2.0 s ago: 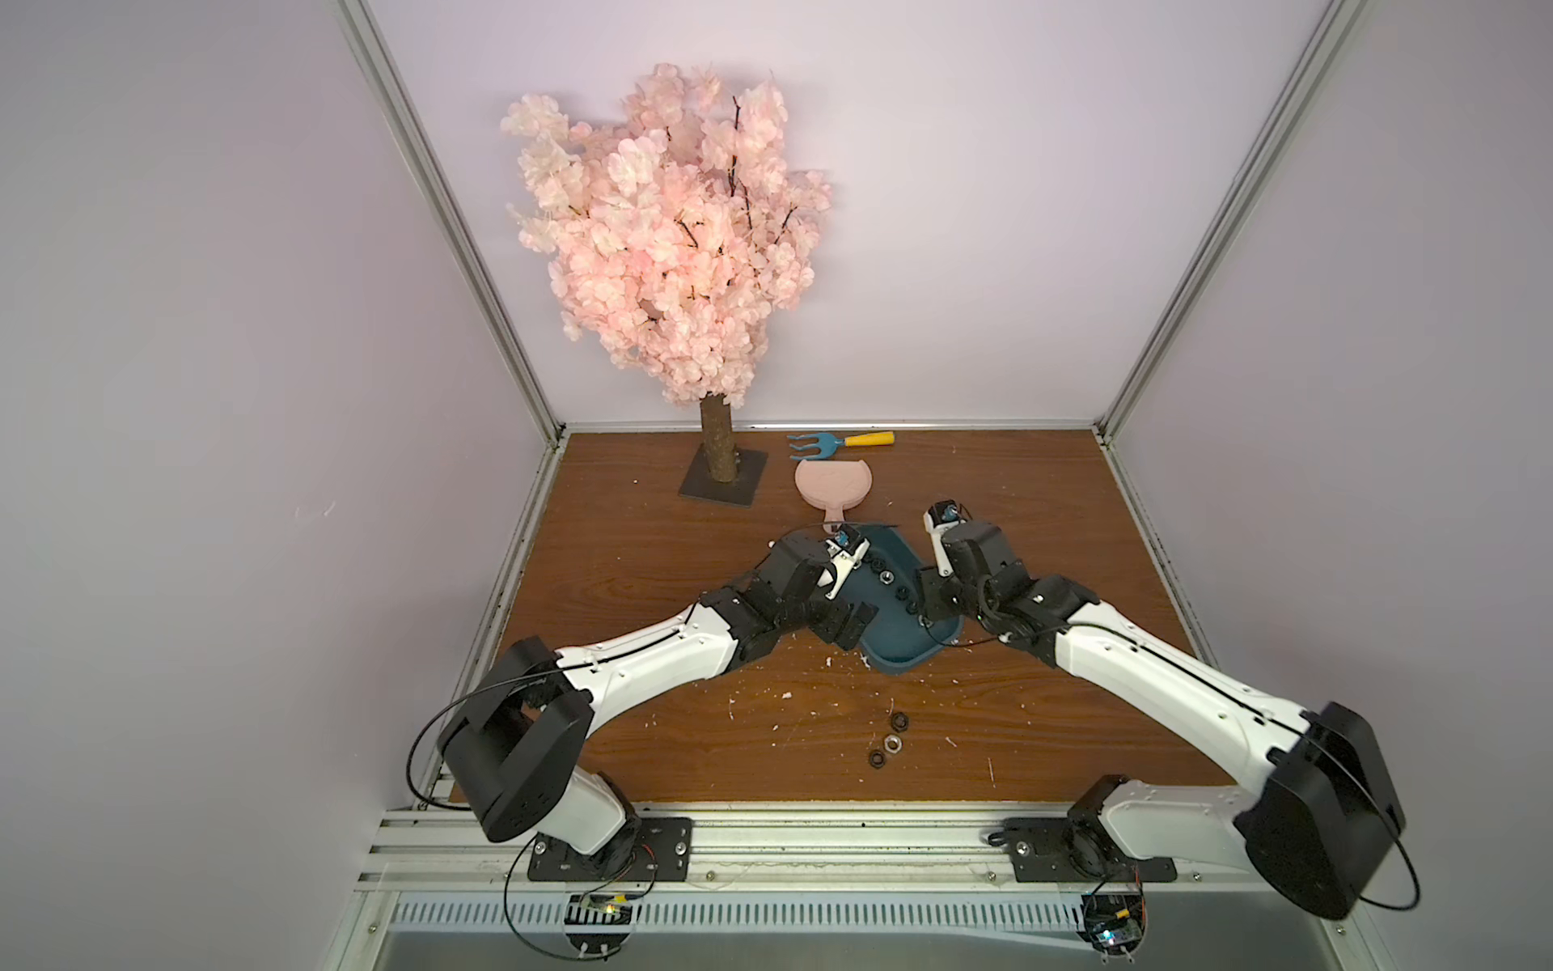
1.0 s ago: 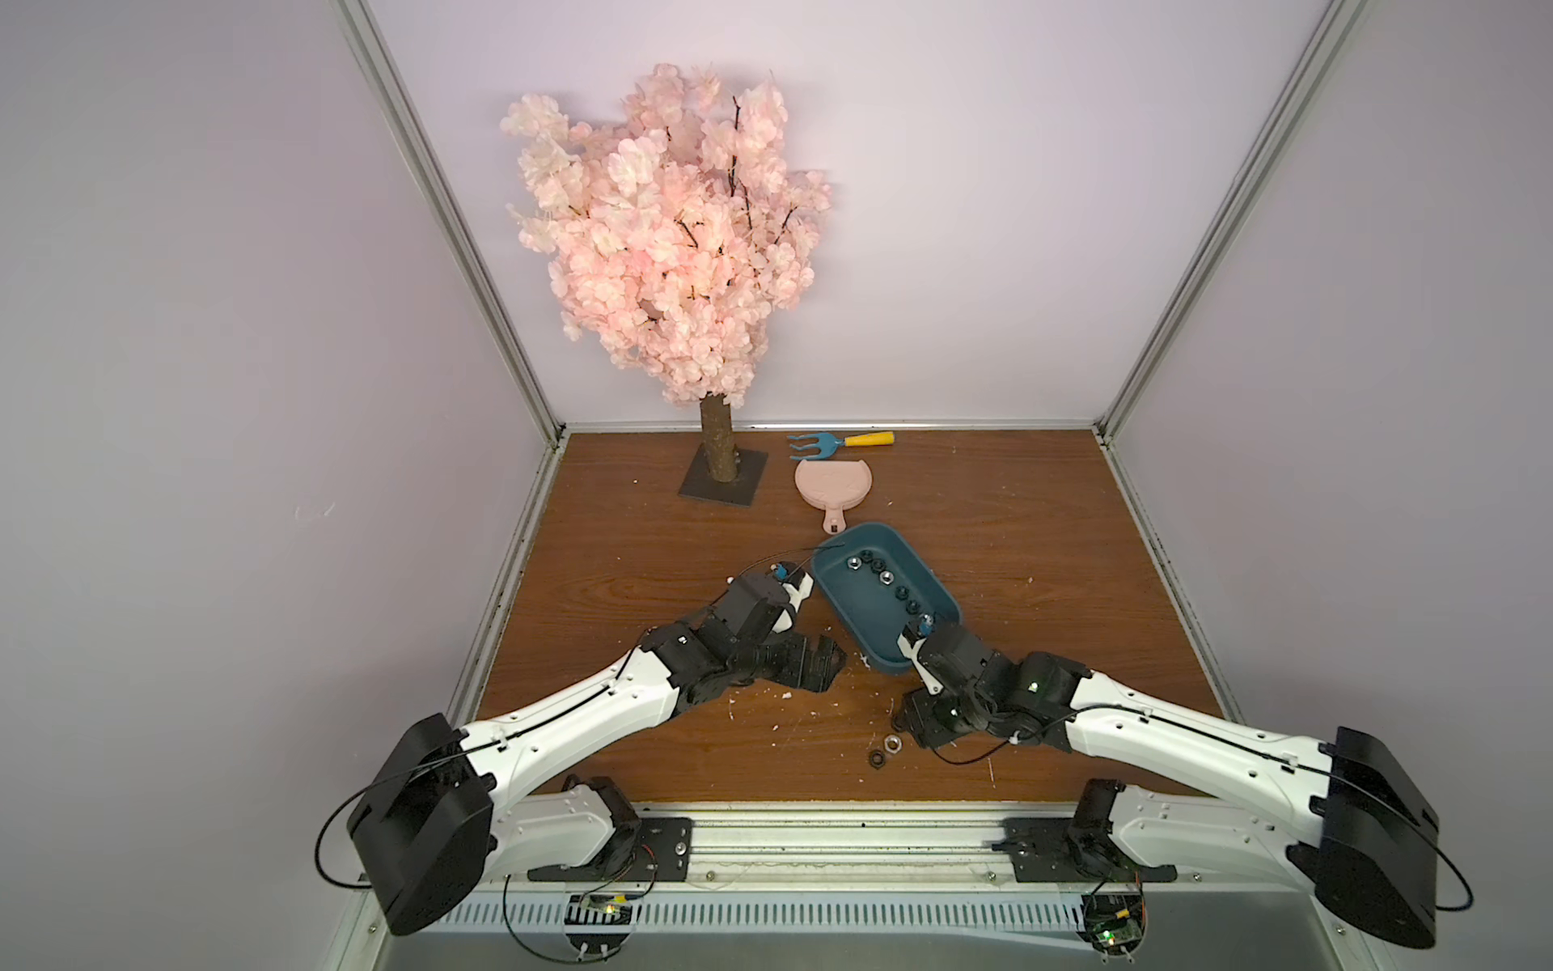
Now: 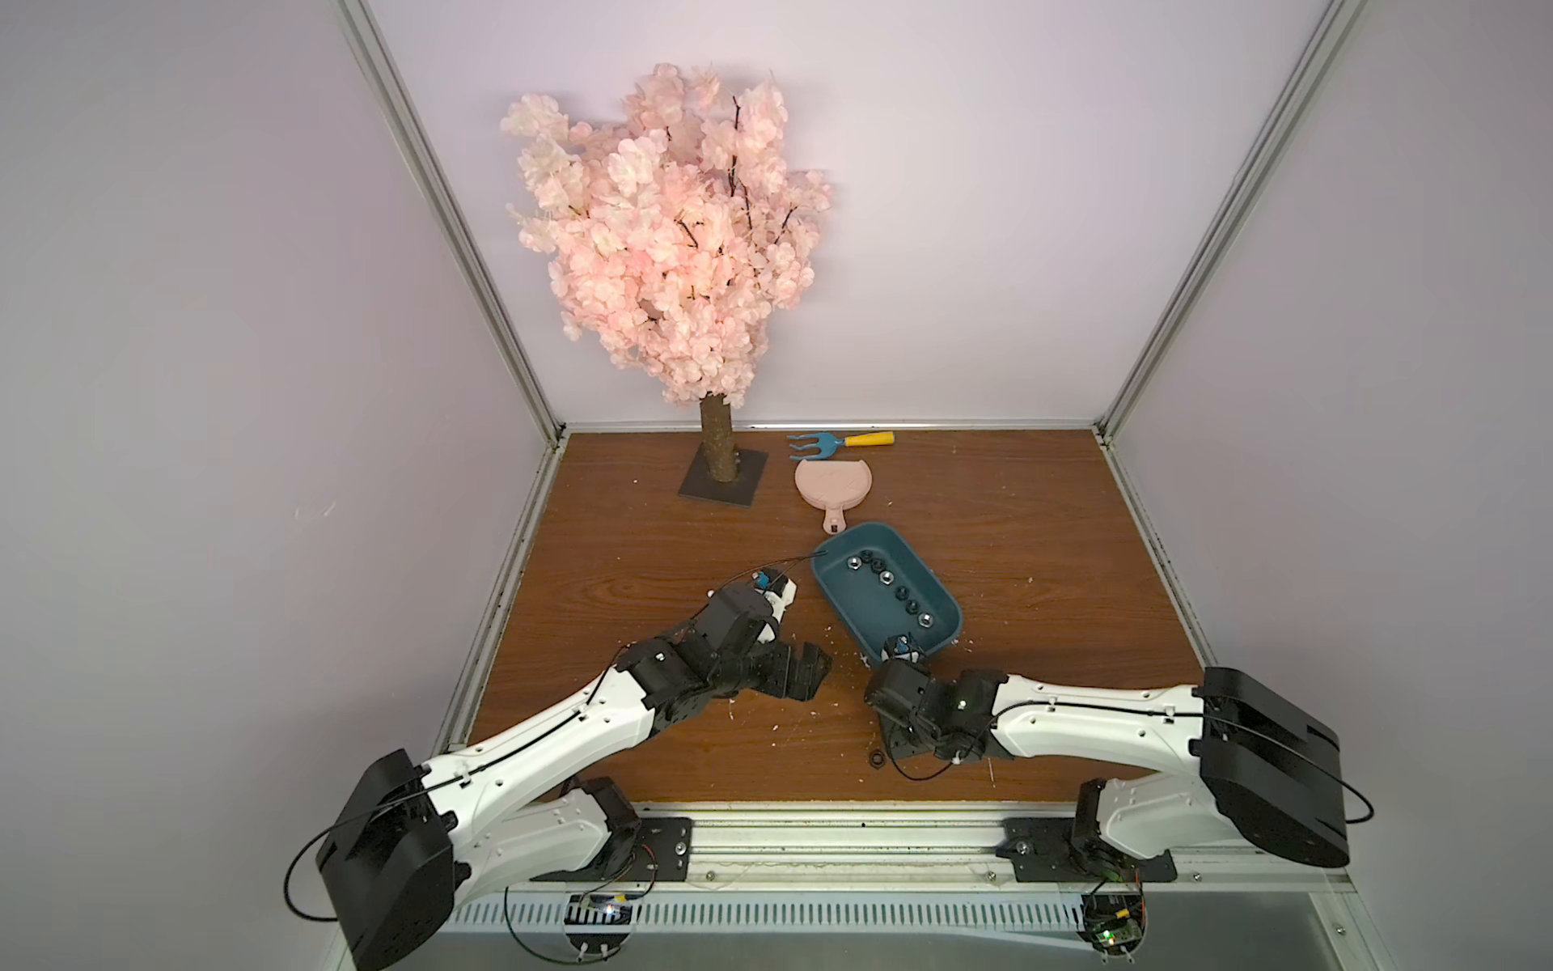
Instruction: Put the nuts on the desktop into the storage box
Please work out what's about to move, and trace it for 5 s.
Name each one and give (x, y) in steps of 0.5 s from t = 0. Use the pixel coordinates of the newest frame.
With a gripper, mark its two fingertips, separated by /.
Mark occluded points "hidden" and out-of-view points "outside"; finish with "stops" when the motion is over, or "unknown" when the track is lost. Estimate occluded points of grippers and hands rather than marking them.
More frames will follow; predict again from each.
left gripper: (832, 658)/(789, 609) (832, 658)/(789, 609) (854, 660)/(805, 606) (866, 655)/(816, 600) (874, 627)/(832, 577) (878, 612)/(841, 563) (880, 617)/(844, 565) (879, 616)/(842, 564) (876, 613)/(840, 563) (874, 610)/(838, 561) (861, 653)/(825, 596)
right gripper: (890, 731)/(903, 711) (893, 731)/(903, 714) (900, 727)/(909, 710) (896, 699)/(905, 682) (887, 626)/(895, 611) (872, 590)/(881, 576) (867, 587)/(877, 570) (869, 586)/(879, 567) (874, 583)/(883, 563) (878, 581)/(887, 559) (883, 640)/(894, 617)

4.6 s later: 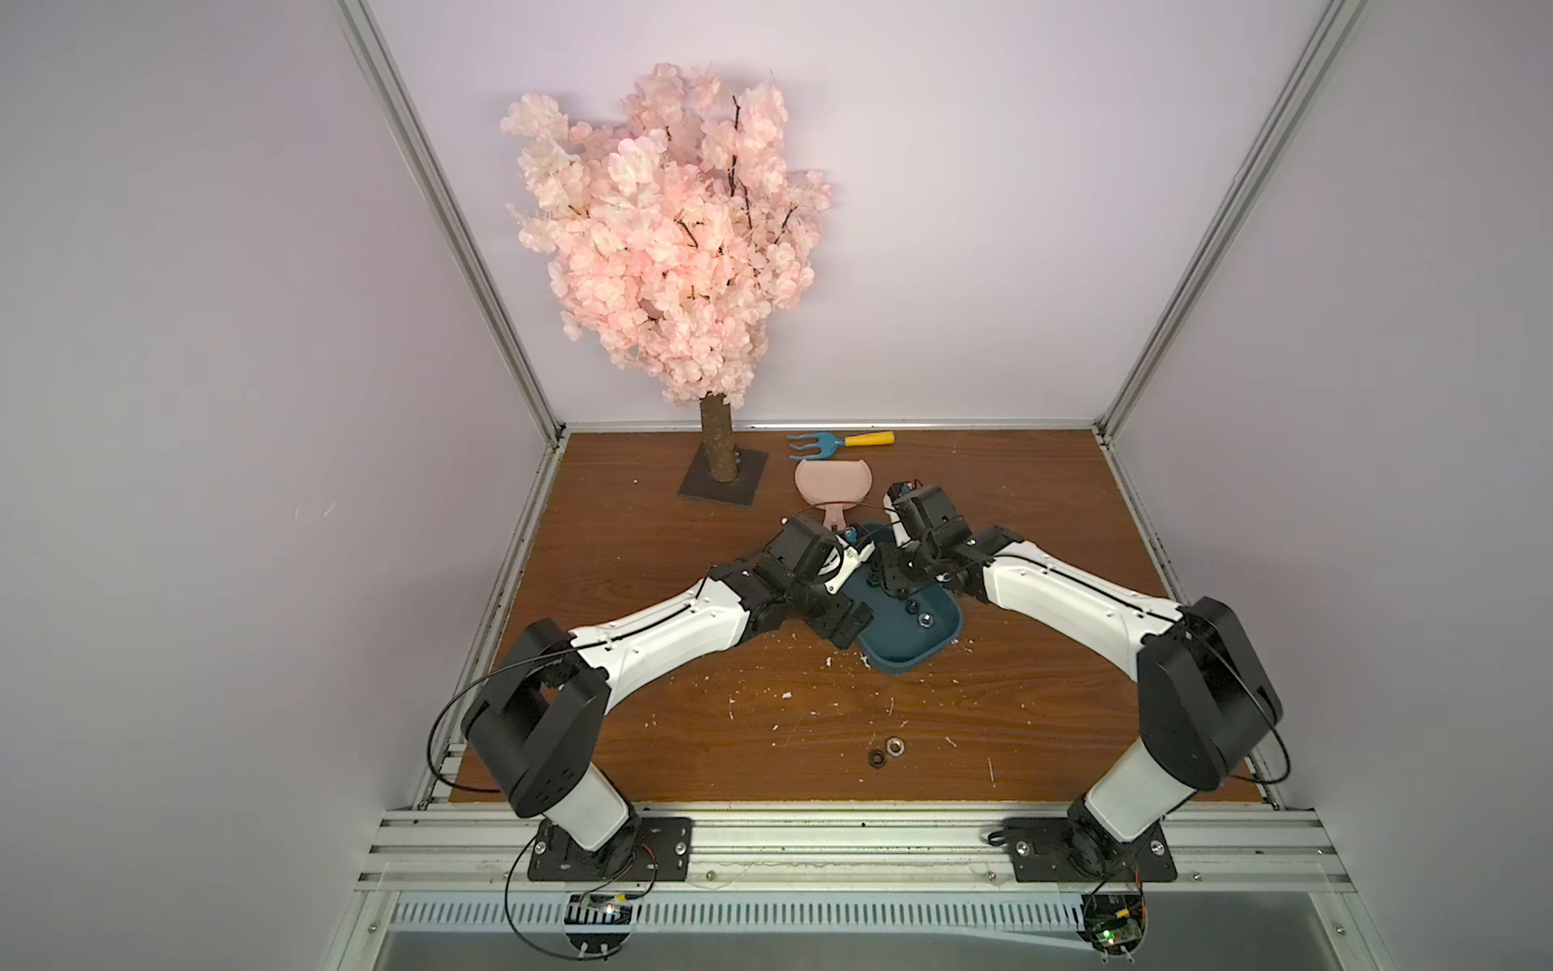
left gripper: (874, 609)/(837, 561) (858, 664)/(822, 605) (843, 720)/(806, 649) (840, 748)/(811, 668) (840, 754)/(815, 672) (841, 755)/(815, 672) (853, 736)/(823, 655) (875, 690)/(842, 613) (884, 657)/(854, 586) (886, 645)/(857, 576) (879, 637)/(850, 569)
right gripper: (878, 580)/(888, 558) (884, 655)/(896, 632) (889, 730)/(904, 706) (883, 757)/(897, 733) (885, 758)/(899, 736) (886, 755)/(899, 736) (891, 731)/(902, 714) (900, 676)/(909, 659) (898, 622)/(906, 605) (886, 602)/(893, 585) (877, 596)/(886, 577)

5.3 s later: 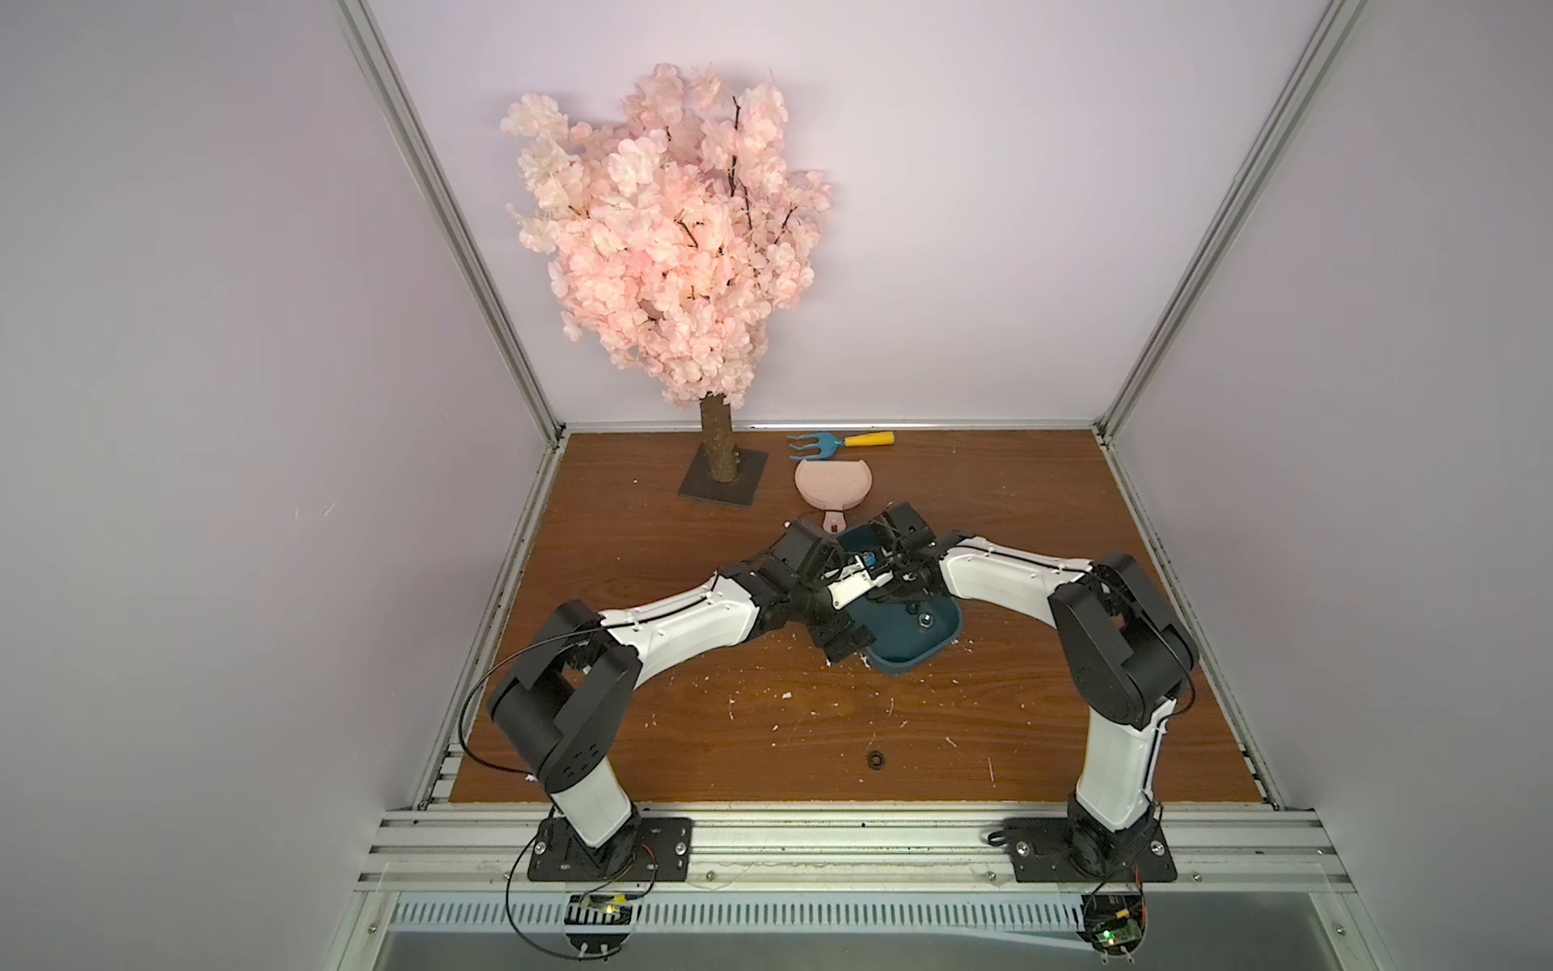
left gripper: (876, 636)/(847, 568) (873, 645)/(842, 576) (861, 676)/(830, 601) (839, 730)/(813, 645) (826, 762)/(811, 670) (825, 771)/(811, 676) (828, 765)/(813, 671) (844, 732)/(823, 646) (870, 686)/(841, 608) (882, 660)/(851, 586) (882, 653)/(849, 580)
right gripper: (876, 597)/(886, 575) (879, 588)/(889, 566) (879, 623)/(890, 602) (872, 717)/(887, 695) (866, 768)/(881, 745) (868, 770)/(881, 749) (870, 767)/(881, 749) (883, 721)/(893, 704) (901, 654)/(909, 637) (900, 619)/(908, 602) (891, 615)/(900, 598)

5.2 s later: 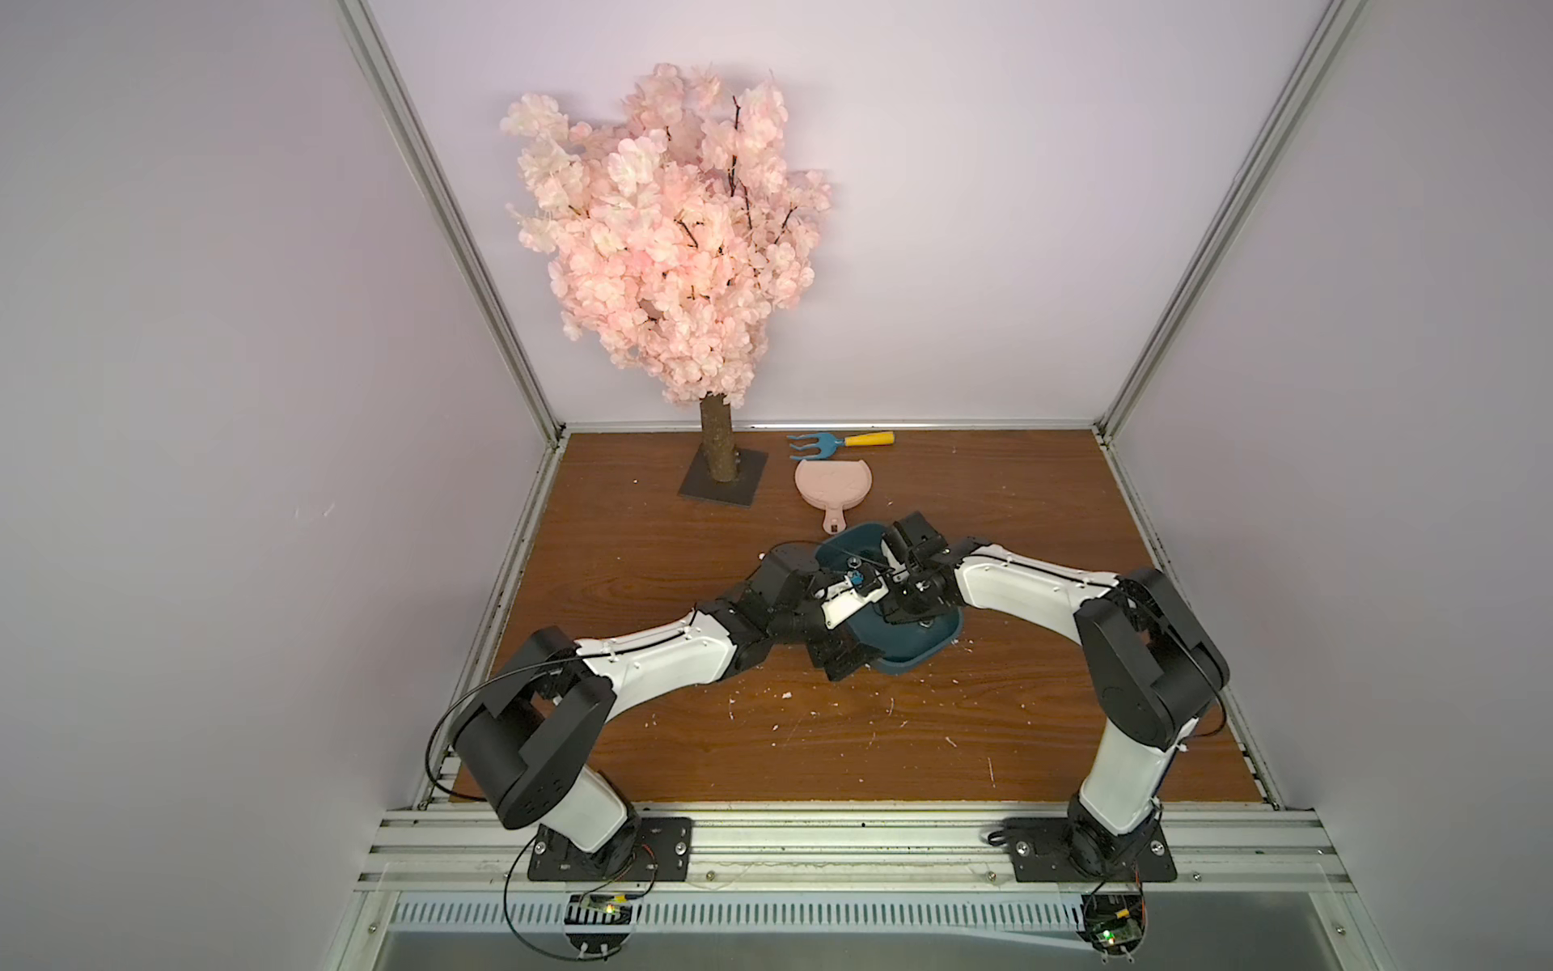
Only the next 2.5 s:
left gripper: (881, 651)/(847, 578) (876, 645)/(840, 573) (829, 630)/(784, 574) (754, 609)/(696, 579) (680, 587)/(607, 584) (667, 570)/(593, 572)
right gripper: (888, 617)/(898, 600) (885, 603)/(894, 582) (912, 597)/(937, 581) (961, 596)/(1009, 589) (1009, 595)/(1082, 598) (1008, 575)/(1086, 579)

